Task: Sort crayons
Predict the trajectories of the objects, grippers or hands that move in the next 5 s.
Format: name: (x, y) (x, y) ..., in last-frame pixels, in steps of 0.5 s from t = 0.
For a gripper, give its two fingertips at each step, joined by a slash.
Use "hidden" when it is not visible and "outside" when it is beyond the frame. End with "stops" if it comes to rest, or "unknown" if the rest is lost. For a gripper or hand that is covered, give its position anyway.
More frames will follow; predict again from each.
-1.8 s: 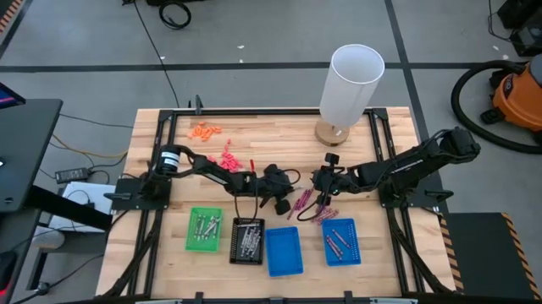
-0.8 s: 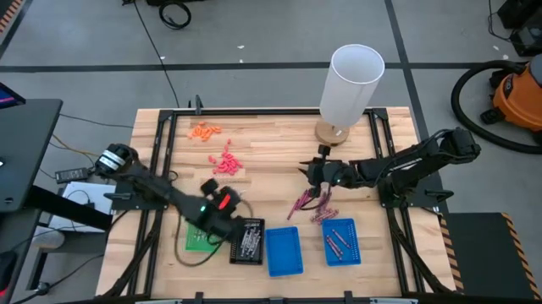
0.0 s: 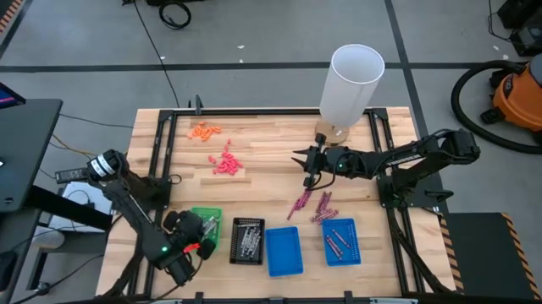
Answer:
magenta crayon: (301, 200) (301, 200) (301, 200) (301, 200) (301, 200) (301, 200) (300, 199) (298, 198) (294, 195) (281, 183) (272, 177)
magenta crayon: (303, 199) (303, 199) (303, 199) (303, 199) (303, 199) (303, 199) (302, 199) (301, 198) (297, 195) (286, 184) (279, 178)
magenta crayon: (293, 209) (293, 209) (293, 209) (293, 209) (293, 209) (293, 209) (292, 208) (290, 207) (284, 205) (268, 202) (258, 201)
robot's left gripper: (204, 226)/(205, 227) (209, 216)/(216, 223) (236, 192)/(240, 200) (261, 194)/(263, 202) (264, 186)/(265, 195) (264, 184)/(266, 192) (265, 184)/(267, 192) (265, 184)/(267, 192) (265, 184)/(267, 192) (262, 176)/(265, 184) (261, 167)/(265, 173)
robot's right gripper: (292, 158)/(293, 153) (292, 166)/(293, 161) (296, 182)/(295, 177) (295, 189)/(294, 183) (303, 196)/(301, 191) (313, 195)/(311, 190) (314, 195)/(312, 190) (317, 197)/(315, 192) (317, 197)/(316, 196) (313, 193)/(313, 192) (309, 203)/(309, 202)

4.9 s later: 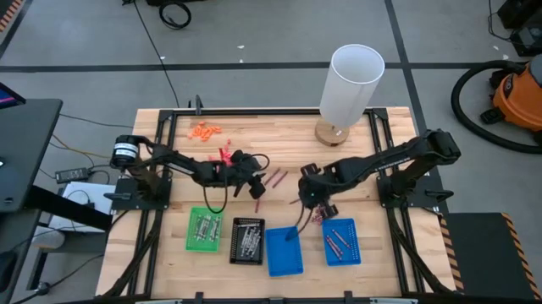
magenta crayon: (300, 198) (293, 220) (286, 242) (285, 250) (286, 248) (286, 248) (285, 242) (281, 244) (278, 246) stops
magenta crayon: (272, 177) hidden hidden hidden hidden (256, 163) (254, 163) (263, 186) (272, 209) (281, 232) (285, 242)
magenta crayon: (280, 179) (276, 176) (272, 173) (269, 170) stops
robot's left gripper: (262, 168)/(266, 174) (260, 167)/(265, 173) (256, 160)/(261, 165) (256, 161)/(261, 166) (254, 157)/(260, 163) (251, 160)/(256, 165) (254, 162)/(254, 163) (257, 163)/(257, 164) (273, 201)/(273, 201) (283, 232)/(283, 233) (286, 240)/(285, 244)
robot's right gripper: (309, 198)/(308, 196) (301, 227)/(300, 226) (287, 250)/(286, 249) (295, 248)/(293, 246) (294, 246)/(293, 244) (294, 246)/(293, 244) (292, 240)/(291, 239) (290, 231)/(287, 226) (304, 191)/(303, 186) (312, 188)/(312, 183) (312, 192)/(312, 186)

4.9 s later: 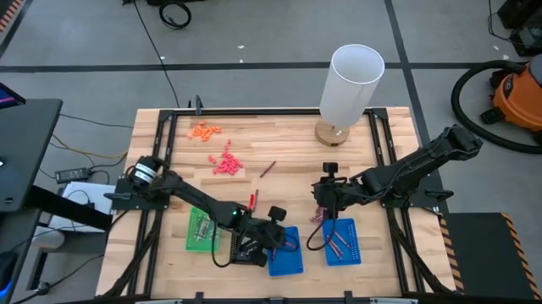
magenta crayon: (268, 169) (268, 169) (268, 169) hidden hidden hidden (274, 209) (281, 224) (289, 238) (294, 247) (294, 247)
robot's left gripper: (286, 241)/(285, 244) (286, 214)/(285, 222) (276, 176)/(278, 183) (269, 168)/(272, 174) (266, 173)/(268, 177) (270, 181)/(270, 181) (282, 212)/(282, 213) (285, 242)/(285, 242) (287, 239)/(283, 246) (275, 206)/(274, 214) (260, 191)/(261, 198)

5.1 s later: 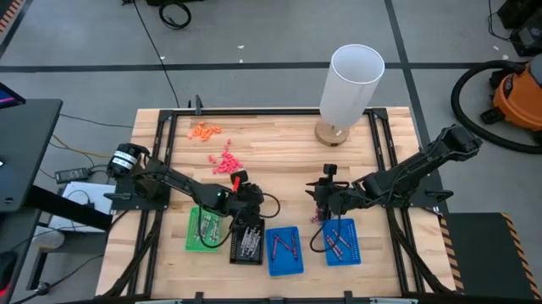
magenta crayon: hidden hidden hidden hidden hidden hidden hidden (277, 213) (281, 225) (287, 241) (288, 244)
robot's left gripper: (258, 189)/(260, 196) (256, 188)/(259, 194) (255, 192)/(260, 197) (252, 194)/(257, 199) (252, 195)/(253, 195) (254, 192)/(254, 192) (268, 200)/(269, 200) (278, 211)/(278, 212) (283, 223)/(283, 224) (289, 240)/(289, 241) (290, 239)/(286, 246)
robot's right gripper: (306, 191)/(307, 185) (305, 191)/(306, 185) (304, 192)/(305, 186) (302, 193)/(302, 188) (302, 193)/(302, 188) (302, 193)/(302, 188) (302, 194)/(302, 188) (302, 194)/(303, 188) (302, 194)/(303, 188) (302, 194)/(303, 188) (304, 201)/(304, 196)

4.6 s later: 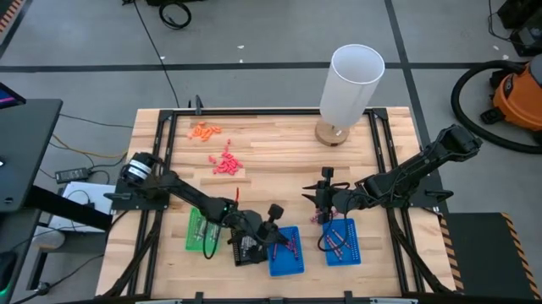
robot's left gripper: (289, 241)/(289, 242) (289, 235)/(285, 244) (286, 214)/(283, 222) (282, 210)/(280, 217) (278, 209)/(275, 217) (277, 210)/(275, 218) (276, 213)/(274, 220) (275, 214)/(274, 221) (273, 211)/(272, 219) (276, 198)/(277, 209) (277, 191)/(278, 202)
robot's right gripper: (302, 194)/(303, 189) (307, 203)/(307, 198) (322, 204)/(321, 198) (321, 207)/(319, 200) (322, 206)/(318, 200) (320, 201)/(317, 195) (317, 199)/(315, 196) (317, 197)/(316, 196) (308, 191)/(307, 190) (302, 198)/(302, 197) (291, 199)/(290, 198)

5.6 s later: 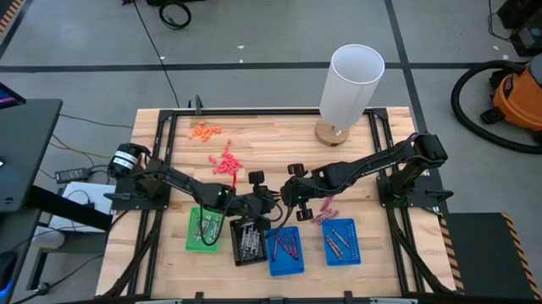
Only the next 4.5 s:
magenta crayon: (279, 198) (278, 198) (281, 235) (283, 245) stops
robot's left gripper: (279, 193)/(280, 198) (279, 193)/(279, 194) (279, 231)/(278, 233) (283, 245)/(282, 247) (289, 218)/(285, 227) (292, 187)/(289, 192) (288, 161)/(287, 166) (283, 159)/(282, 162) (270, 149)/(270, 150) (270, 149)/(270, 151)
robot's right gripper: (287, 196)/(286, 195) (287, 200)/(286, 196) (311, 200)/(311, 191) (323, 200)/(324, 191) (325, 196)/(325, 188) (320, 183)/(322, 175) (325, 183)/(327, 176) (331, 191)/(333, 183) (334, 197)/(334, 190) (329, 199)/(329, 191)

